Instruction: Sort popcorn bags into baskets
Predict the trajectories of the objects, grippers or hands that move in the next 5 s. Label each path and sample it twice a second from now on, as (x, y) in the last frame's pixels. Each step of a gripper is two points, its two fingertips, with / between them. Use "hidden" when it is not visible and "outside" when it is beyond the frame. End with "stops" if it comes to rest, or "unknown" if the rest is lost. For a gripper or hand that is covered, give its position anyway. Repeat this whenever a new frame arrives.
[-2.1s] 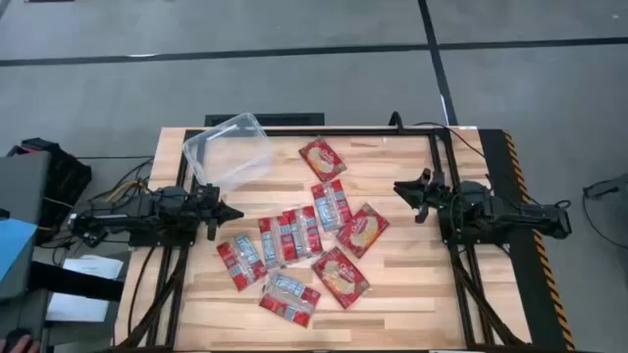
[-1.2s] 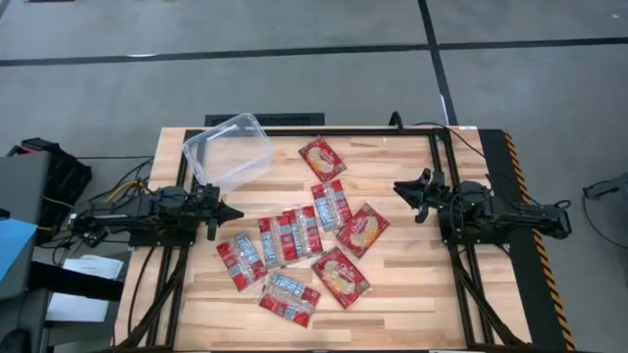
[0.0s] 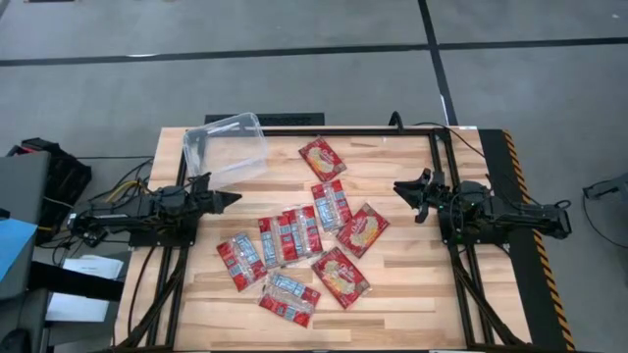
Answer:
red and blue popcorn bag: (241, 262) (241, 262) (241, 262) (241, 262) (241, 262) (241, 262) (242, 261) (246, 260) (254, 257) (262, 254) (257, 259)
red and blue popcorn bag: (278, 241) (278, 241) (278, 241) (278, 241) (278, 241) (278, 241) (278, 241) (280, 240) (286, 235) (291, 231) (292, 230)
robot's left gripper: (242, 196)/(242, 196) (244, 193)/(244, 193) (250, 195)/(250, 195) (258, 185)/(258, 185) (211, 220)/(219, 229) (210, 264)/(224, 266) (230, 277)/(244, 278) (243, 264)/(253, 264) (255, 256)/(255, 256) (257, 256)/(258, 256) (248, 229)/(248, 229)
robot's right gripper: (393, 189)/(394, 183) (393, 188)/(394, 183) (397, 182)/(397, 180) (413, 171)/(410, 166) (359, 193)/(364, 179) (334, 204)/(340, 192) (327, 191)/(334, 180) stops

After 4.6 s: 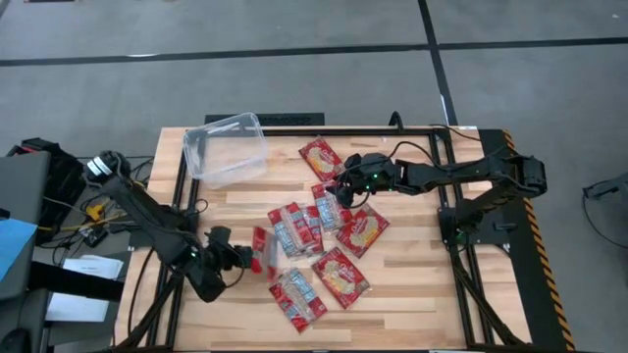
red and blue popcorn bag: (264, 254) (256, 261) (255, 262) (258, 265) (265, 268) (273, 271) (275, 267) (271, 259) (264, 241) (241, 184) (230, 159)
red and blue popcorn bag: (297, 300) (297, 300) (297, 300) (306, 303) (314, 306) (318, 307) stops
robot's left gripper: (254, 251)/(254, 251) (248, 231)/(248, 231) (232, 252)/(248, 257) (247, 265)/(263, 265) (240, 258)/(255, 260) (255, 265)/(268, 266) (266, 265)/(267, 265) (268, 257)/(268, 257) (257, 235)/(257, 235) (233, 177)/(233, 177) (207, 135)/(207, 135)

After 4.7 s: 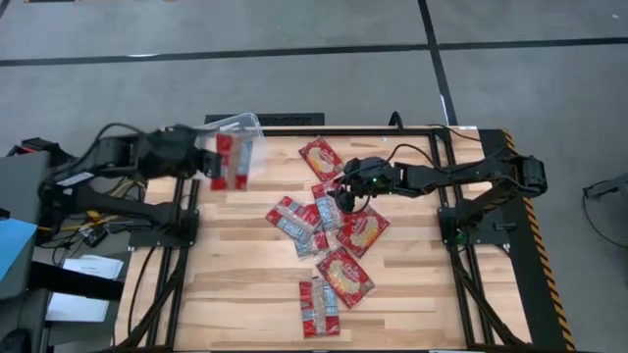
red and blue popcorn bag: (232, 162) (228, 157) (225, 151) (224, 149) (231, 158) (236, 163) stops
robot's left gripper: (220, 153)/(220, 153) (204, 127)/(204, 127) (217, 128)/(217, 128) (227, 140)/(227, 140) (235, 149)/(235, 149) (236, 150)/(237, 152) (236, 136)/(240, 144) (276, 188)/(277, 197) (277, 237)/(291, 245) (281, 241)/(295, 237) (289, 230)/(302, 224)
robot's right gripper: (327, 193)/(334, 181) (327, 193)/(334, 181) (328, 194)/(335, 182) (329, 195)/(336, 183) (329, 195)/(336, 183) (329, 195)/(336, 183) (333, 191)/(341, 179) (340, 189)/(348, 179) (338, 198)/(346, 186) stops

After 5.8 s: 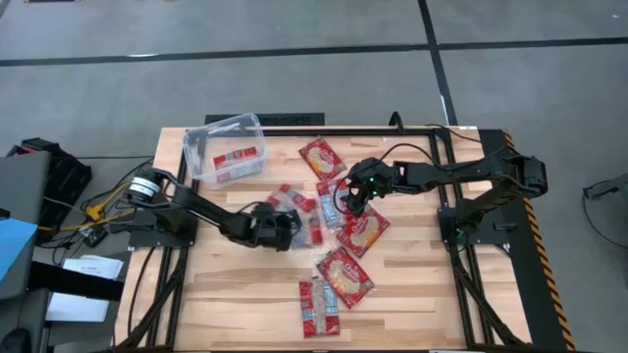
red and blue popcorn bag: (290, 206) (290, 199) (289, 194) (288, 195) (286, 200) (284, 205) (272, 194) (245, 158) (230, 142) (234, 151) (234, 157)
red and blue popcorn bag: (304, 225) (305, 217) (305, 210) stops
robot's left gripper: (292, 218)/(292, 218) (294, 211)/(294, 211) (294, 203)/(294, 203) (294, 203)/(294, 203) (294, 207)/(294, 207) (294, 211)/(294, 211) (280, 202)/(280, 202) (249, 150)/(249, 150) (237, 145)/(237, 145) stops
robot's right gripper: (340, 199)/(347, 186) (327, 215)/(330, 202) (318, 223)/(318, 222) (313, 225)/(313, 224) (317, 225)/(317, 224) (319, 222)/(319, 222) (319, 223)/(319, 222) (318, 220)/(319, 219) stops

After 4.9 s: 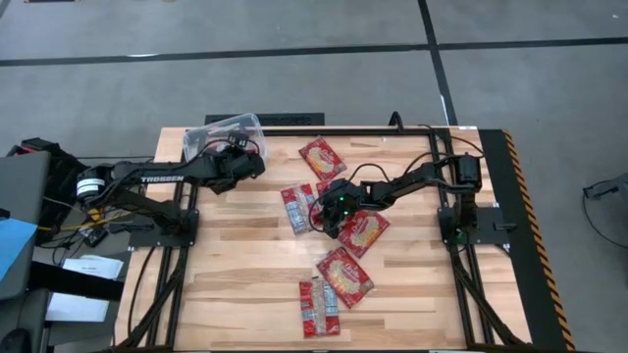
red and blue popcorn bag: (302, 210) (302, 210) (304, 209) (313, 206) (314, 207) (315, 209) (313, 211) (316, 212) (311, 212) (302, 212) (298, 214)
red and blue popcorn bag: (336, 203) (336, 203) (338, 202) (350, 196) stops
robot's left gripper: (237, 147)/(237, 147) (237, 149)/(240, 142) (253, 139)/(259, 135) (275, 193)/(281, 193) (290, 219)/(304, 215) (295, 217)/(308, 210) (297, 211)/(304, 207) (303, 213)/(303, 213) (309, 204)/(309, 204) (300, 197)/(300, 197) (270, 215)/(278, 214)
robot's right gripper: (318, 219)/(319, 217) (318, 218)/(319, 217) (319, 218)/(319, 217) (323, 201)/(324, 200) (325, 208)/(325, 208) (323, 214)/(323, 214) (317, 221)/(317, 220) (322, 208)/(322, 207) (330, 206)/(330, 205) (333, 200)/(333, 198) (322, 203)/(322, 202)

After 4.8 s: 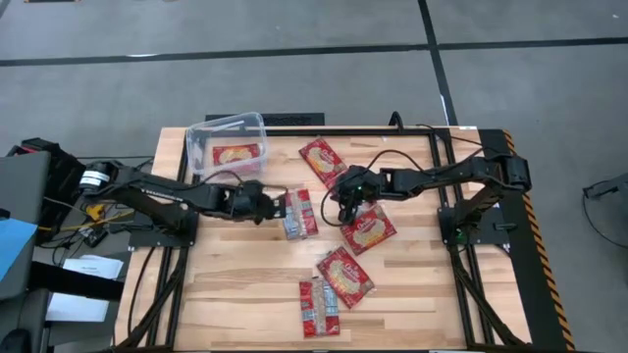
red and blue popcorn bag: (298, 214) (298, 215) (298, 215) (297, 215) (300, 211) (282, 172) (244, 130) (236, 119) (233, 133) (235, 143) (234, 149)
robot's left gripper: (276, 209)/(278, 209) (271, 222)/(285, 217) (291, 223)/(303, 217) (298, 224)/(303, 222) (312, 230)/(312, 229) (283, 166)/(283, 165) (240, 128)/(240, 128) (236, 125)/(237, 125) (226, 145)/(226, 145) (227, 159)/(227, 159) (229, 164)/(229, 165)
robot's right gripper: (330, 200)/(331, 199) (318, 214)/(318, 213) (311, 222)/(311, 221) (317, 218)/(318, 217) (324, 193)/(325, 192) (339, 170)/(340, 168) (336, 178)/(336, 177) stops

